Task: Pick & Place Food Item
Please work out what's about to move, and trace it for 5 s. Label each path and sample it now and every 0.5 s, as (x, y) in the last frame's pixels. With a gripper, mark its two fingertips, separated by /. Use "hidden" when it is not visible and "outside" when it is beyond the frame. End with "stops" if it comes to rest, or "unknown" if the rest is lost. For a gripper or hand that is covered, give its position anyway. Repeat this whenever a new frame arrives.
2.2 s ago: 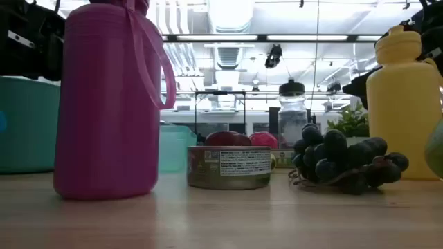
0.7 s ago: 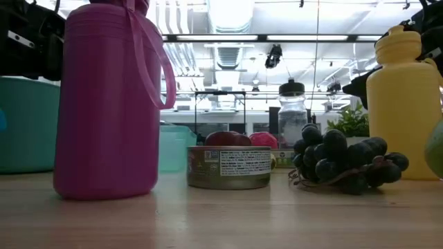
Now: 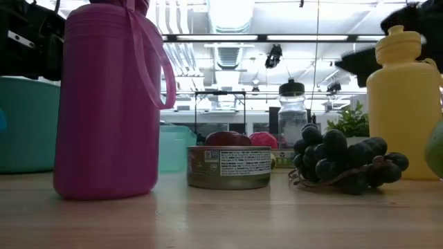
robot's right gripper: (340, 56)/(334, 61) outside outside outside outside outside outside outside outside outside outside/(363, 1)

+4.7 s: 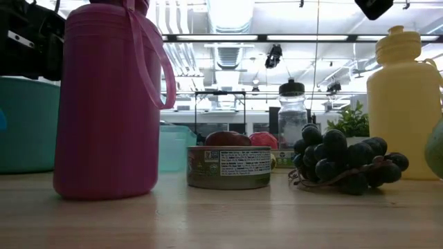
robot's right gripper: outside outside/(368, 8) (369, 6)/(365, 19) (380, 5)/(377, 24) outside/(391, 19) (398, 20)/(393, 38) (400, 32)/(395, 52) (399, 39)/(394, 58) (397, 34)/(393, 53) (393, 34)/(392, 55) (395, 28)/(390, 55)

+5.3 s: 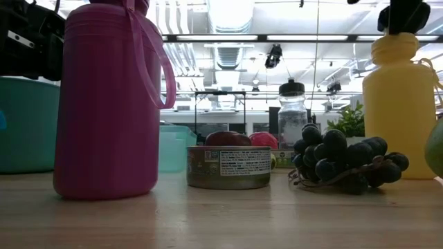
yellow plastic water bottle: (400, 107) (400, 107) (400, 107) (400, 107) (399, 107) (365, 81) (322, 49) (291, 36) (263, 27) (244, 37) (231, 58)
robot's right gripper: (398, 35)/(393, 60) (401, 45)/(395, 68) (403, 45)/(395, 68) (398, 44)/(392, 65) (396, 49)/(392, 62) (391, 38)/(386, 52) outside/(338, 12) outside outside (254, 8)/(258, 17) (241, 22)/(243, 31)

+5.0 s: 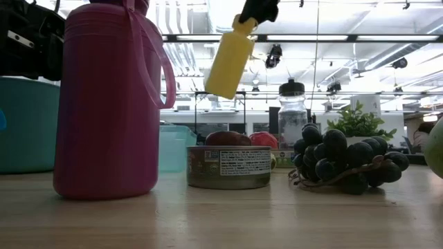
yellow plastic water bottle: (231, 58) (222, 48) (227, 57) (230, 71) (223, 90) (223, 100) (228, 107) (236, 114) (239, 125) (238, 127) (235, 127)
robot's right gripper: (241, 22)/(243, 31) (235, 14)/(240, 24) (240, 19)/(244, 27) (233, 33)/(240, 41) (227, 63)/(234, 68) (223, 73)/(230, 78) (232, 82)/(239, 86) (233, 90)/(241, 94) (235, 100)/(242, 103) (234, 100)/(241, 103) (232, 99)/(239, 102)

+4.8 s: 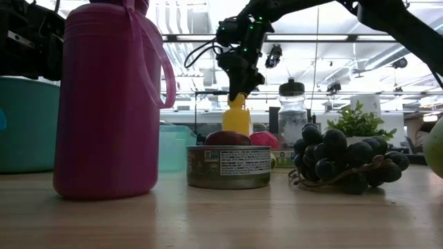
robot's left gripper: (103, 60)/(103, 60) (103, 60)/(103, 60) (103, 60)/(103, 60) (103, 60)/(103, 60) (103, 60)/(103, 60) (103, 60)/(103, 60) (103, 61)/(103, 60) (103, 60)/(103, 60) (109, 58)/(109, 58) (110, 38)/(110, 38) (110, 44)/(110, 44)
robot's right gripper: (232, 99)/(239, 102) (230, 99)/(239, 102) (228, 96)/(238, 100) (223, 66)/(232, 73) (228, 25)/(236, 35) outside/(264, 5) outside/(280, 5) (264, 2)/(273, 13) (248, 33)/(257, 40) (236, 81)/(245, 82) (252, 29)/(261, 37)

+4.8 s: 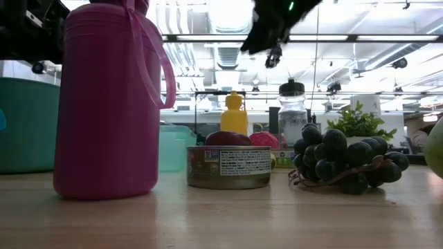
robot's left gripper: (110, 43)/(110, 43) (112, 45)/(112, 45) (112, 45)/(112, 45) (112, 45)/(112, 45) (112, 46)/(112, 46) (112, 46)/(112, 46) (112, 46)/(112, 46) (120, 41)/(120, 41) (170, 20)/(170, 20) (201, 33)/(201, 33) (202, 32)/(202, 32)
robot's right gripper: (243, 49)/(251, 53) outside outside outside outside outside outside outside outside outside/(289, 6) outside/(289, 8)

